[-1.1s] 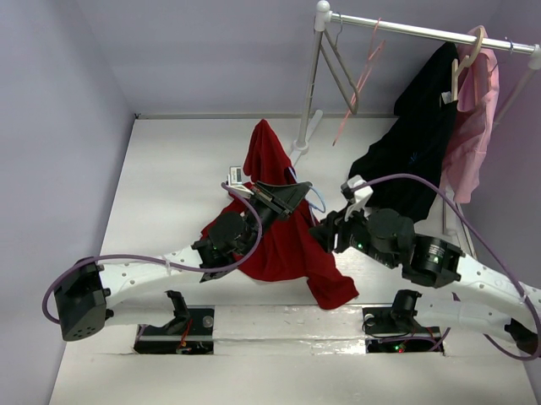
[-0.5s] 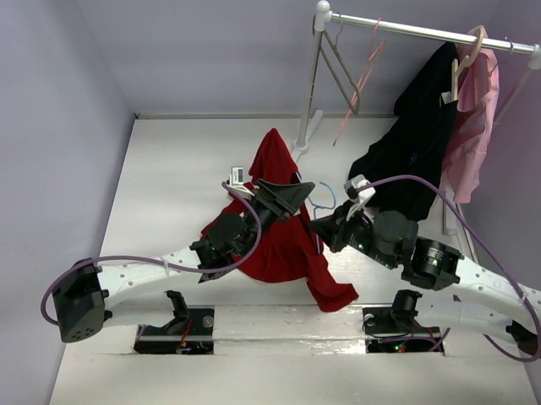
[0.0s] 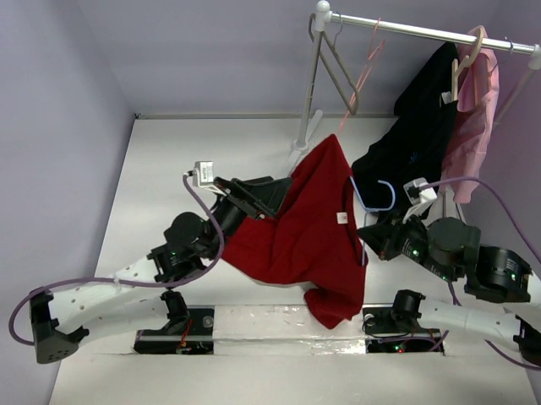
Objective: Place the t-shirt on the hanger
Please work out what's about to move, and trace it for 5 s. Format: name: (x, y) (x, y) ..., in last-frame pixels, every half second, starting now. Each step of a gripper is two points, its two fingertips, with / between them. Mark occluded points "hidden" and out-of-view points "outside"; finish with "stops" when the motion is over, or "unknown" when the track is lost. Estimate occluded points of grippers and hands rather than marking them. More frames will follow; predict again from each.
red t-shirt: (303, 230) (306, 240) (310, 237) (322, 219) (325, 210) (328, 203) (333, 203) (348, 173) (355, 160) (359, 150) (359, 148)
blue hanger: (357, 211) (360, 219) (369, 206) (382, 184) (383, 172) (384, 164) (394, 161) (401, 113) (408, 94) (411, 83) (409, 84)
pink hanger: (360, 81) (365, 86) (377, 83) (372, 85) (369, 85) (369, 84) (366, 84) (358, 86) (358, 85) (355, 78) (360, 82)
robot's left gripper: (271, 177)/(289, 179) (248, 186)/(274, 189) (245, 189)/(274, 195) (239, 193)/(268, 198) (237, 192)/(266, 197) stops
robot's right gripper: (357, 226)/(357, 226) (359, 231)/(359, 231) (371, 215)/(371, 215) (387, 189)/(387, 189) (392, 170)/(392, 170) (384, 181)/(384, 181) (401, 172)/(401, 172) (409, 120)/(409, 120) (417, 97)/(417, 97) (418, 88)/(418, 88) (421, 86)/(421, 86)

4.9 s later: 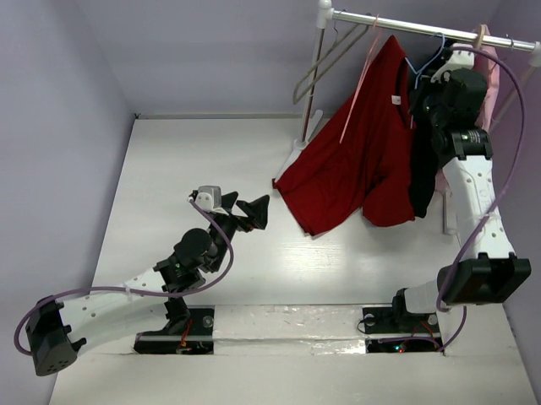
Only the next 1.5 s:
robot's right gripper: (417, 91)/(417, 91) (418, 79)/(418, 79) (402, 91)/(433, 97) (407, 142)/(437, 144)

